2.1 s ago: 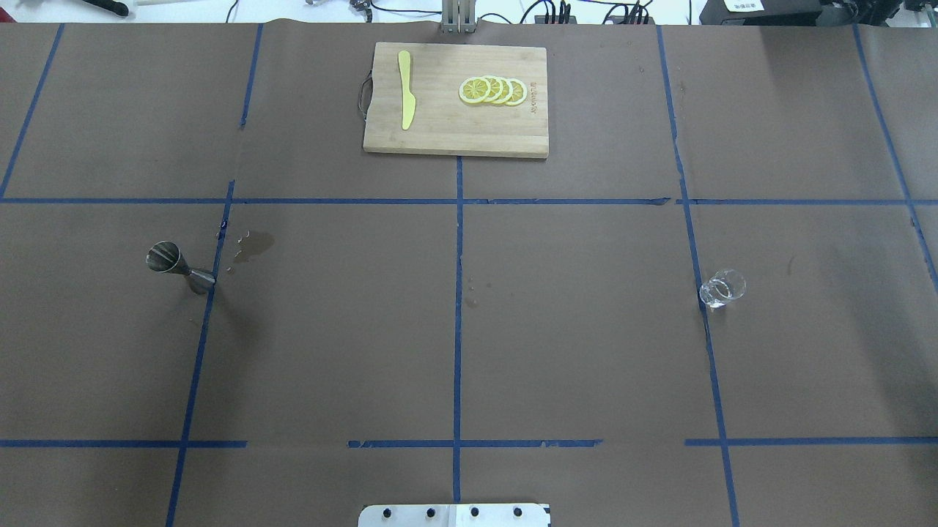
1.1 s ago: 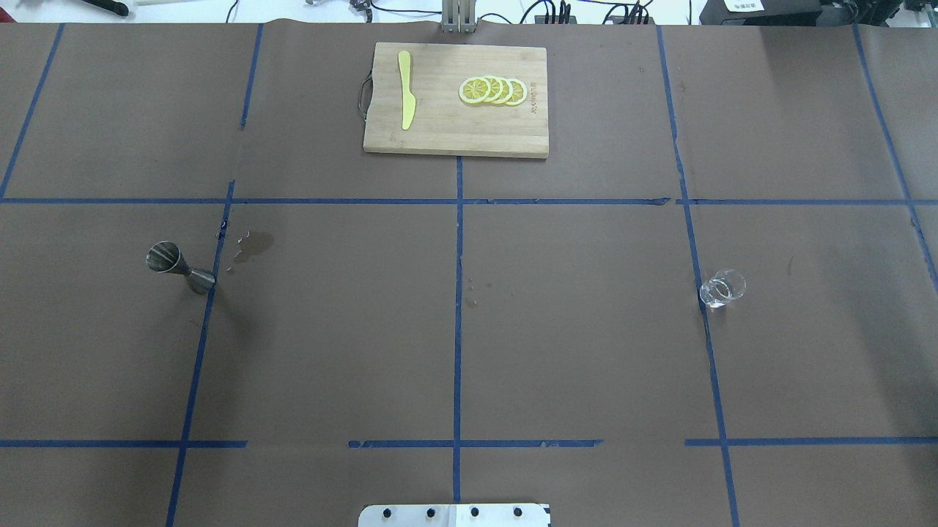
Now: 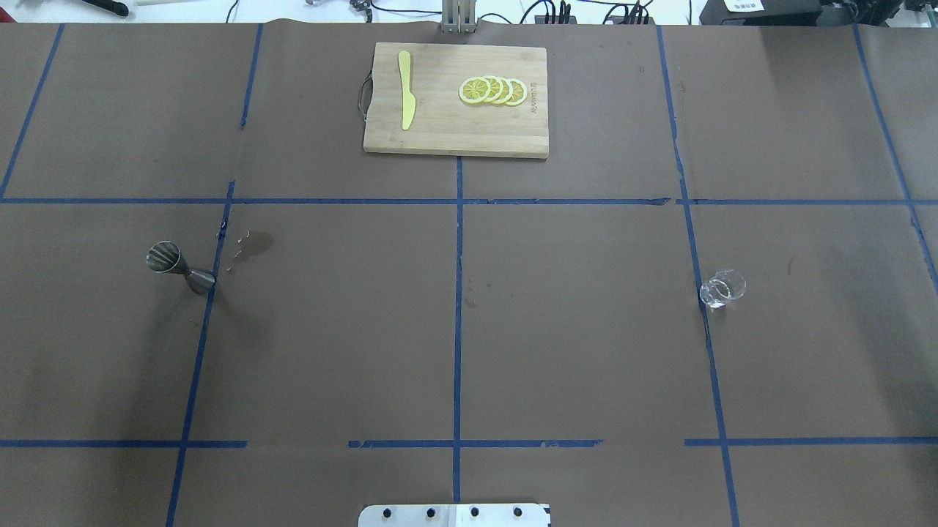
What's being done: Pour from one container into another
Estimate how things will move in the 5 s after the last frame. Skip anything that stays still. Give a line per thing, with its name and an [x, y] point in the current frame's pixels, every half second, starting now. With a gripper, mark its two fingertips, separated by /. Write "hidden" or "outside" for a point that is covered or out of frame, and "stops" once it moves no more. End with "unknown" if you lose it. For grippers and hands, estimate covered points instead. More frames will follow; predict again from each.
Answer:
robot's left gripper: outside outside [27, 232]/[79, 236] [68, 238]/[123, 240] [78, 241]/[141, 245] [98, 273]/[160, 279] [116, 283]/[175, 286] [120, 282]/[178, 282] [129, 280]/[186, 279] [150, 284]/[207, 284] [164, 285]/[218, 285]

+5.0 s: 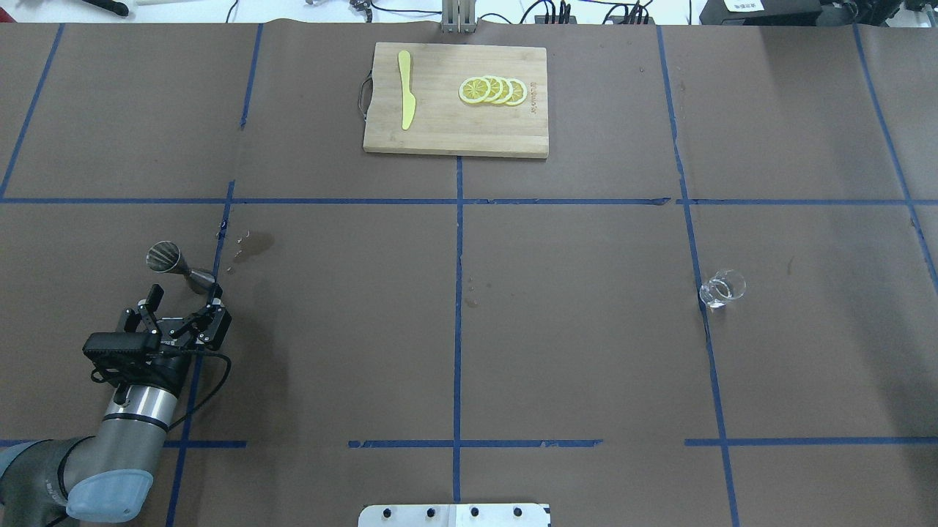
steel jigger: [179, 268] [179, 268] [179, 268] [179, 268] [179, 268] [179, 268] [176, 265] [174, 263] [177, 256] [181, 247] [217, 241]
robot's left gripper: [164, 286]/[218, 286] [156, 274]/[208, 272] [160, 271]/[208, 269] [171, 267]/[202, 266] [171, 267]/[203, 266] [174, 266]/[201, 266] [180, 265]/[194, 265] [178, 259]/[191, 259] [176, 250]/[189, 251] [188, 243]/[201, 244] [223, 239]/[236, 241]
robot's right gripper: outside outside outside outside outside outside outside outside outside outside [860, 247]/[906, 243]

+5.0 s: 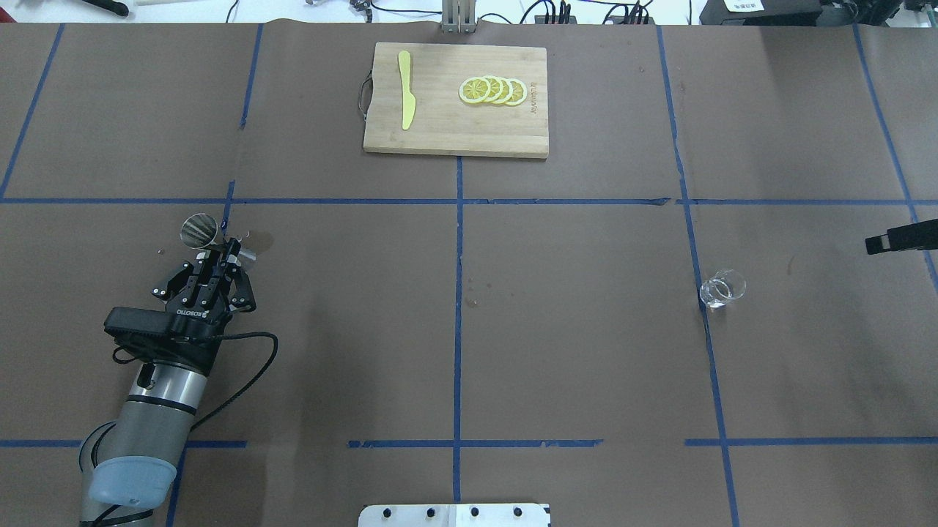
steel jigger: [215, 242] [236, 239] [251, 242] [271, 250] [294, 257] [311, 260] stops
robot's left gripper: [220, 240]/[233, 241] [243, 237]/[257, 239] [258, 240]/[271, 241] [278, 247]/[291, 251] [300, 258]/[313, 263] [316, 258]/[329, 263] stops
robot's right gripper: [868, 246]/[914, 242] [749, 265]/[797, 260] [720, 271]/[772, 267] [701, 297]/[757, 289] [692, 316]/[748, 311] [706, 317]/[764, 313] [701, 314]/[758, 311] [697, 316]/[753, 313] [689, 315]/[745, 312] [688, 304]/[743, 303] [687, 293]/[741, 293]

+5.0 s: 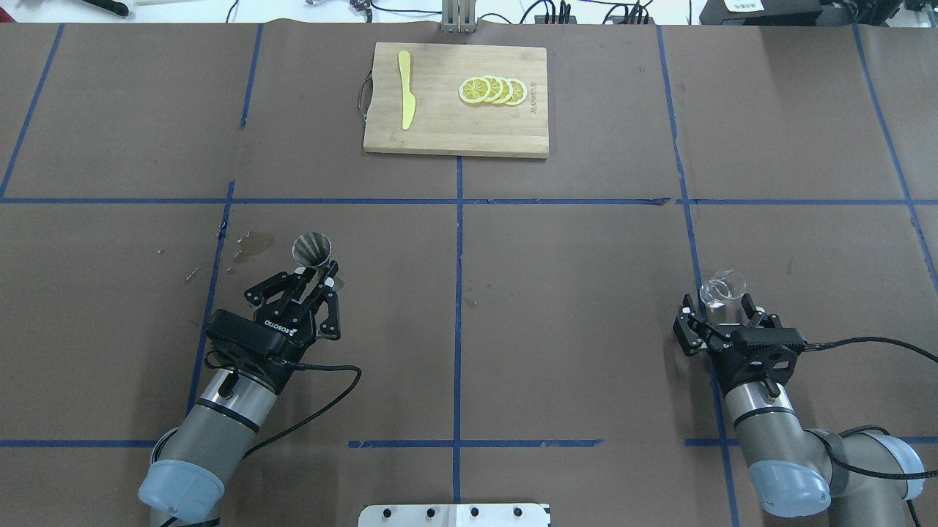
steel jigger: [318, 259] [318, 259] [318, 259] [318, 259] [318, 259] [320, 261] [325, 264] [347, 269] [390, 276] [434, 281] [456, 283]
small clear glass cup: [723, 288] [723, 288] [723, 288] [723, 288] [719, 287] [702, 282] [672, 275] [634, 278] [586, 290] [541, 302] [536, 281]
robot's left gripper: [323, 258]/[335, 263] [323, 258]/[335, 263] [323, 257]/[335, 263] [323, 257]/[336, 263] [323, 257]/[336, 262] [325, 258]/[338, 264] [330, 264]/[342, 270] [359, 269]/[371, 275] [400, 275]/[412, 281] [436, 280]/[448, 287] [455, 281]/[466, 288]
robot's right gripper: [686, 294]/[741, 294] [688, 289]/[738, 289] [687, 286]/[734, 286] [690, 283]/[731, 283] [694, 279]/[723, 280] [678, 275]/[707, 275] [636, 266]/[666, 264] [591, 275]/[623, 270] [551, 296]/[584, 287] [509, 299]/[544, 287] [507, 278]/[545, 265]

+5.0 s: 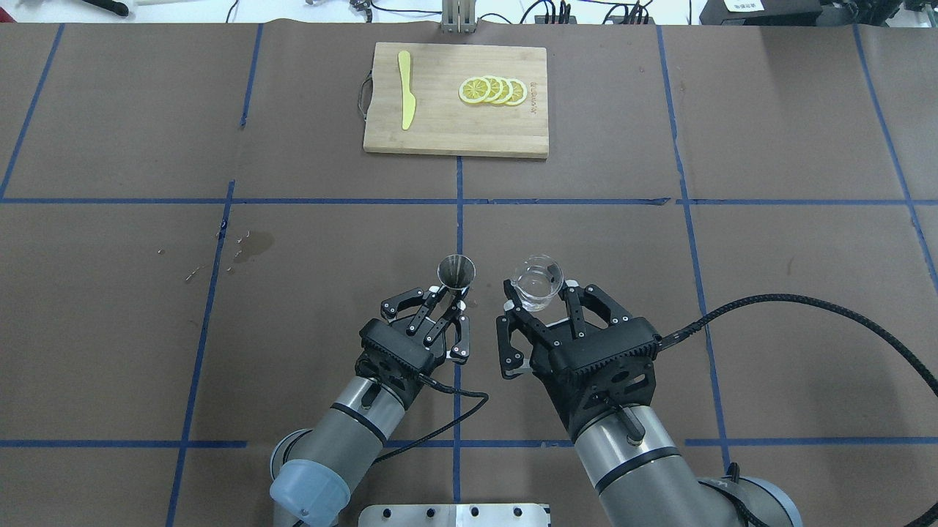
steel jigger: [456, 283] [460, 283] [465, 284] [475, 284] [484, 284] stops
small clear glass cup: [536, 283] [535, 266] [533, 250] [522, 251] [513, 252] [511, 254] [510, 254] [511, 253] [516, 250] stops
robot's left gripper: [454, 281]/[466, 288] [457, 281]/[469, 288] [467, 284]/[479, 291] [478, 284]/[490, 292] stops
robot's right gripper: [506, 280]/[545, 267] [512, 259]/[551, 247] [507, 246]/[546, 232] [497, 246]/[534, 231] [495, 252]/[531, 236] [497, 255]/[531, 236] [501, 257]/[532, 235] [505, 255]/[534, 232] [512, 253]/[539, 229] [517, 251]/[543, 226] [520, 246]/[543, 220]

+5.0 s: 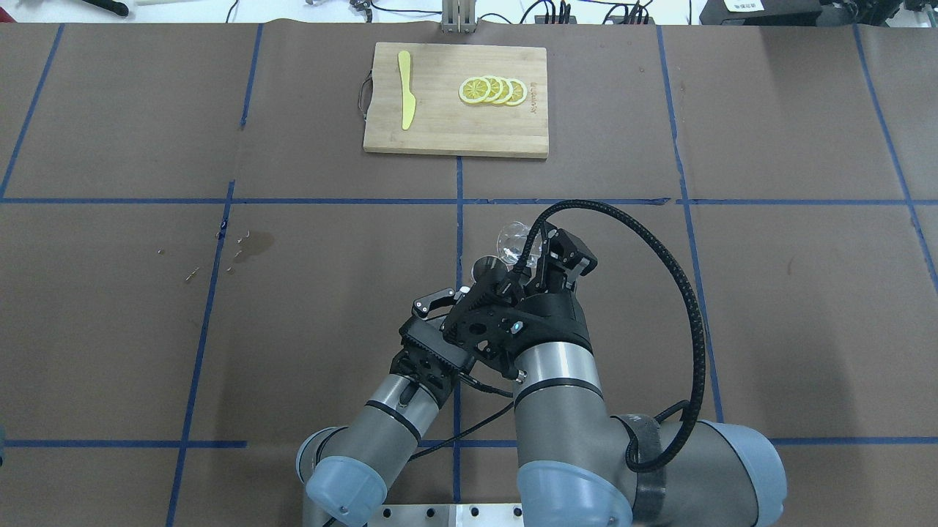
small clear glass cup: [520, 244] [522, 239] [524, 234] [526, 229] [526, 228] [525, 228] [525, 228] [524, 227] [523, 225] [519, 224] [515, 222]
robot's right gripper: [520, 246]/[543, 220] [526, 240]/[547, 212] [529, 236]/[549, 207] [532, 233]/[550, 203] [534, 231]/[551, 201] [530, 229]/[546, 199] [531, 230]/[545, 199] [529, 229]/[540, 197] [529, 228]/[539, 196] [529, 227]/[539, 195] [519, 224]/[536, 193]

